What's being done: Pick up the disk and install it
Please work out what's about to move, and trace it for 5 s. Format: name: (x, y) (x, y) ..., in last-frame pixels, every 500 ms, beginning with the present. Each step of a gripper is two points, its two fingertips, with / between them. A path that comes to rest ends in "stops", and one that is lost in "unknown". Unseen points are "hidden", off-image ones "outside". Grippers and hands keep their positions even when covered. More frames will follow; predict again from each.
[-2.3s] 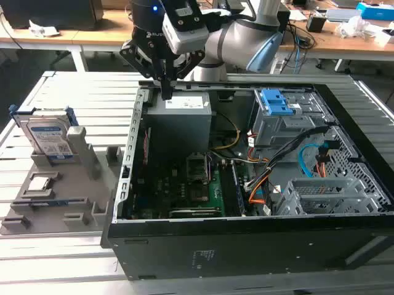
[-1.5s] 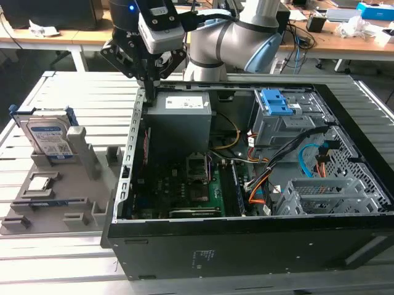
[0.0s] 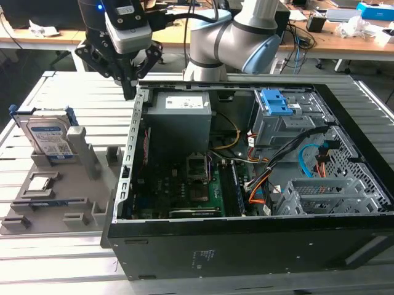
black two-finger gripper: (127, 100)/(132, 100) (122, 100)/(127, 100) (113, 100)/(119, 99) (102, 100)/(108, 99) (92, 100)/(97, 99) (81, 100)/(87, 99) (70, 100)/(76, 99) (61, 100)/(67, 99) (53, 100)/(59, 99) (44, 100)/(50, 99) (34, 100)/(40, 99)

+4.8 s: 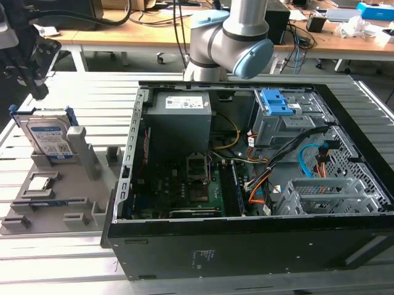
black two-finger gripper: (38, 100)/(43, 99) (29, 100)/(35, 98) (21, 100)/(27, 98) (13, 100)/(18, 98) outside outside outside outside outside outside outside

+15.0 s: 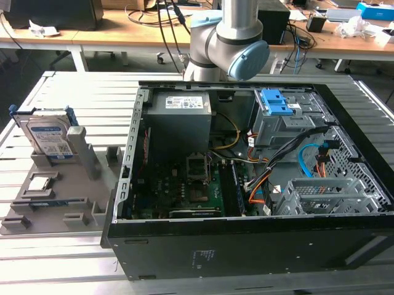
black two-finger gripper: outside outside outside outside outside outside outside outside (0, 96)/(9, 87) (2, 100)/(15, 89) (7, 104)/(23, 92)

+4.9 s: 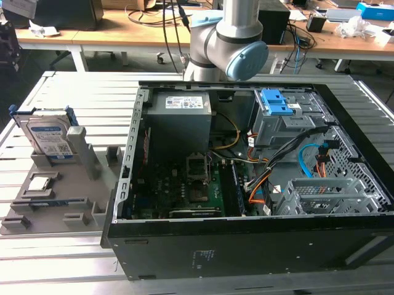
black two-finger gripper: (5, 103)/(21, 91) (12, 107)/(27, 94) (16, 110)/(30, 96) (20, 114)/(34, 100) (23, 118)/(36, 104) (26, 124)/(39, 109) (29, 129)/(41, 114) (31, 133)/(43, 118) (32, 135)/(44, 120) (34, 135)/(43, 122) (36, 133)/(41, 125)

